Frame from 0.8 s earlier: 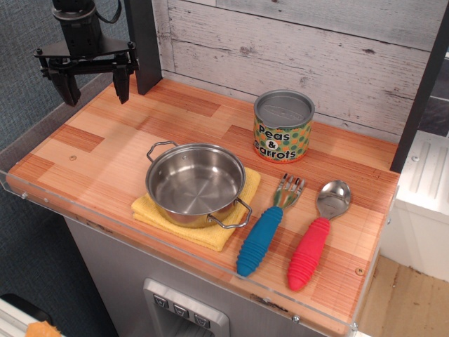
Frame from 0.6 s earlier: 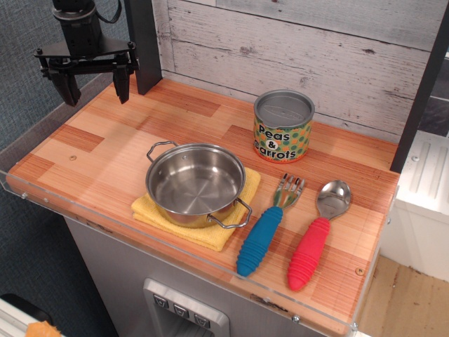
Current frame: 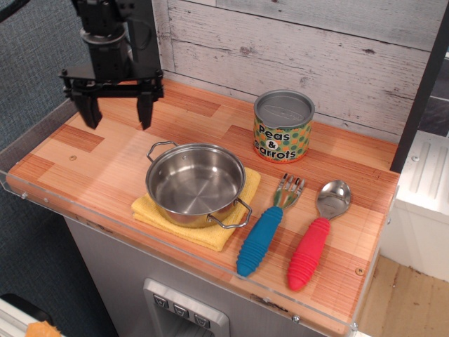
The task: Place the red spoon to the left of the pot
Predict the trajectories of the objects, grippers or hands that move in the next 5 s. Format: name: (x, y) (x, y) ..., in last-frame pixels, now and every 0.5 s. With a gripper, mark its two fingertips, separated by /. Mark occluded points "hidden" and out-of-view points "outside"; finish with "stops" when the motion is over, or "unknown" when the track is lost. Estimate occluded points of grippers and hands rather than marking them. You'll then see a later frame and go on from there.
red-handled spoon: (318, 234) (318, 234) (318, 234) (318, 234) (318, 234) (318, 234) (318, 234) (309, 221) (301, 207) (269, 178) (208, 145)
black robot gripper: (93, 128)/(145, 129) (139, 123)/(195, 131) (205, 149)/(261, 166) (248, 177)/(305, 201) (275, 203)/(331, 231) (288, 217)/(343, 246) (295, 225)/(348, 255) (293, 214)/(334, 234) (292, 203)/(319, 214) (264, 173)/(286, 181) (203, 141)/(224, 147)

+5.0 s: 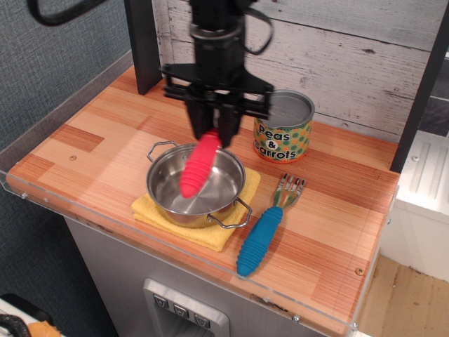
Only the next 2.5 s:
red-handled spoon: (208, 145) (147, 124) (126, 126) (117, 135) (118, 143) (122, 150)
black robot gripper: (203, 141)/(224, 147) (141, 121)/(161, 127) (121, 123)/(140, 130) (114, 131)/(131, 138) (117, 139)/(132, 146) (122, 146)/(136, 154)

